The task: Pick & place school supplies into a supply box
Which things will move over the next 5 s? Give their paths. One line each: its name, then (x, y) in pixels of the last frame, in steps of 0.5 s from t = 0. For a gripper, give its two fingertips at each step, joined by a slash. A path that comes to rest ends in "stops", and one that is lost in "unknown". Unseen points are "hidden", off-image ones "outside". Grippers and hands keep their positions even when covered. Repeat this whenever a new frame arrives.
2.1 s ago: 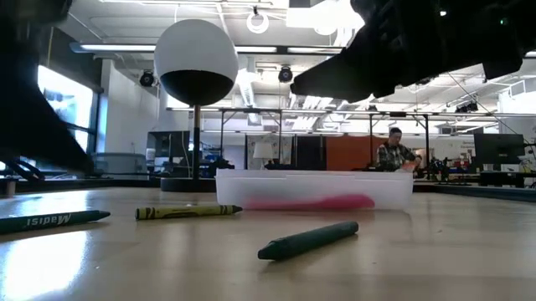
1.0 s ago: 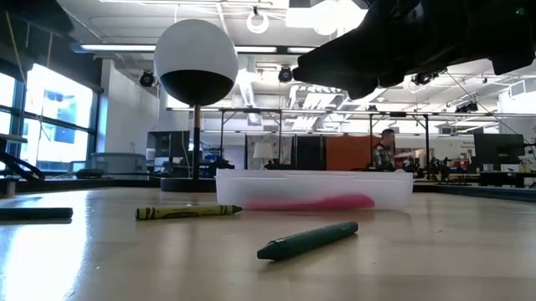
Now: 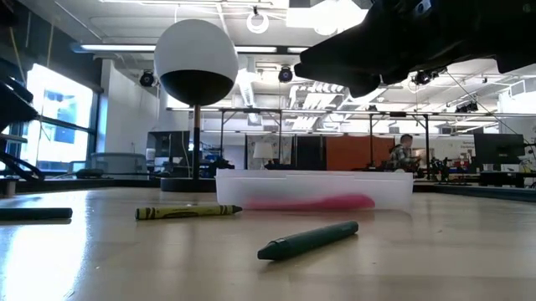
robot's left gripper: (39, 117)/(28, 110) (76, 144)/(68, 140) (79, 133)/(71, 128) (78, 133)/(69, 128) (83, 131)/(75, 126) (86, 137)/(74, 131) (74, 170)/(40, 158) (81, 228)/(63, 232) (68, 250)/(56, 256) (89, 226)/(86, 228) (266, 115)/(267, 111)

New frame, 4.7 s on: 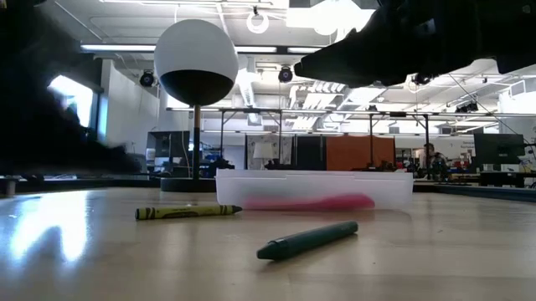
dark green crayon with white lettering: hidden hidden (311, 155) (304, 145) hidden hidden hidden hidden hidden hidden hidden
plain green crayon: (308, 240) (308, 240) (308, 240) (308, 240) (308, 240) (308, 240) (308, 240) (308, 240) (308, 240) (288, 236) (324, 193)
robot's left gripper: (135, 173)/(133, 172) (302, 134)/(304, 132) (345, 108)/(346, 106) (318, 135)/(320, 134) (341, 119)/(351, 111) (331, 63)/(335, 51) (226, 23)/(230, 17) (162, 94)/(173, 90) (165, 85)/(175, 79) (169, 83)/(179, 76) (169, 83)/(180, 76)
robot's right gripper: (302, 66)/(298, 69) (322, 60)/(316, 71) outside/(366, 17) (394, 11)/(376, 31) (395, 9)/(377, 31) outside outside (358, 21)/(329, 41) (322, 206)/(289, 197) outside (307, 143)/(305, 142)

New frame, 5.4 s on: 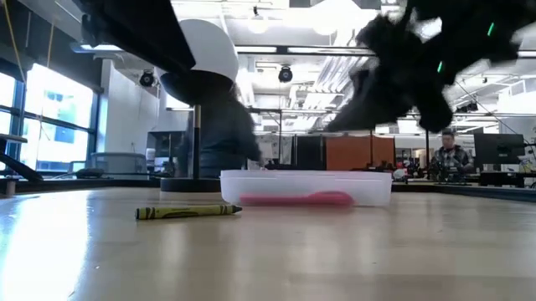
plain green crayon: (342, 126) (322, 144) hidden hidden hidden hidden hidden hidden hidden hidden hidden
yellow crayon: (188, 212) (188, 212) (188, 212) (190, 212) (193, 212) (196, 212) (197, 213) (198, 213) (199, 213) (201, 200) (260, 130)
robot's left gripper: (183, 73)/(194, 64) (181, 74)/(191, 59) (165, 104)/(177, 89) (216, 160)/(229, 154) (211, 205)/(221, 212) (222, 206)/(229, 214) (198, 252)/(202, 261) (206, 256)/(208, 267) (209, 263)/(211, 268) (223, 241)/(225, 244) (290, 82)/(292, 78)
robot's right gripper: (327, 128)/(326, 128) (307, 145)/(307, 145) (302, 156)/(302, 155) (302, 153)/(301, 153) (300, 150)/(300, 150) (299, 148)/(299, 148) (299, 149)/(299, 148) (299, 148)/(299, 148) (294, 135)/(293, 136) (460, 11)/(429, 19) (493, 21)/(459, 28)

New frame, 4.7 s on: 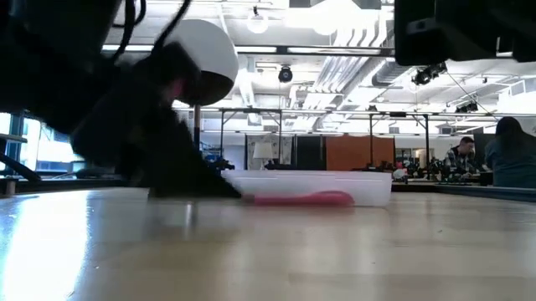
yellow crayon: (201, 195) (289, 97) hidden hidden hidden hidden hidden hidden hidden hidden hidden
orange pencil: hidden hidden hidden hidden hidden hidden hidden hidden (321, 109) (319, 145) hidden
robot's left gripper: (237, 197)/(238, 198) (311, 94)/(314, 92) (320, 155)/(324, 152) (316, 172)/(324, 167) (344, 137)/(358, 124) outside outside outside outside outside outside
robot's right gripper: outside/(451, 7) (516, 33)/(476, 42) outside outside outside outside outside (441, 117)/(437, 116) (319, 132)/(320, 132) (320, 149)/(322, 148) (316, 128)/(319, 128)

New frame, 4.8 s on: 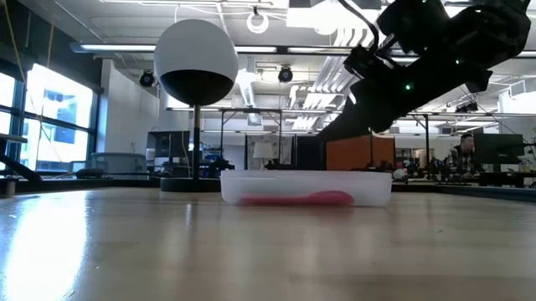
translucent supply box with pink lid: (307, 188) (307, 188) (307, 188) (307, 188) (307, 188) (308, 188) (308, 187) (305, 179) (304, 165) (316, 151) (333, 153)
robot's left gripper: outside outside outside outside outside outside outside outside (209, 2)/outside (239, 48)/(253, 39) (281, 121)/(296, 116)
robot's right gripper: (316, 139)/(319, 139) (322, 109)/(325, 112) (336, 145)/(339, 145) (331, 175)/(334, 175) (335, 177)/(337, 176) (339, 182)/(339, 182) (338, 181)/(338, 181) (339, 154)/(339, 154) (335, 118)/(335, 118) (352, 79)/(352, 79) (354, 82)/(354, 82)

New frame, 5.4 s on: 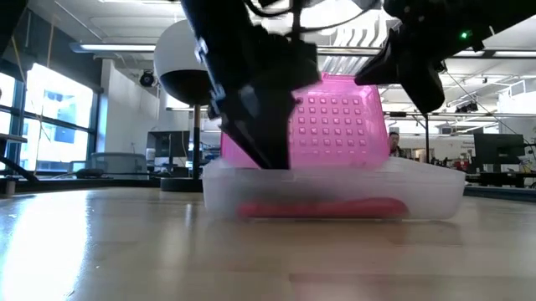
translucent supply box with pink lid: (327, 152) (319, 150) (300, 180) (292, 191) (292, 191) (292, 191) (292, 191) (288, 187) (286, 183) (287, 180) (288, 178)
robot's left gripper: (268, 170)/(284, 175) (262, 176)/(277, 184) (276, 147)/(293, 151) (242, 85)/(253, 74) (172, 153)/(179, 151) (187, 158)/(194, 157) (190, 188)/(200, 190) (191, 196)/(201, 199) (201, 194)/(212, 197) (222, 184)/(236, 185) (223, 114)/(236, 102)
robot's right gripper: (357, 80)/(357, 80) (363, 72)/(363, 72) (368, 72)/(368, 72) (392, 111)/(392, 111) (414, 153)/(414, 153) (404, 152)/(404, 152) (410, 188)/(410, 188) (383, 191)/(383, 191) (355, 159)/(355, 159) (339, 126)/(339, 126) (343, 113)/(343, 113)

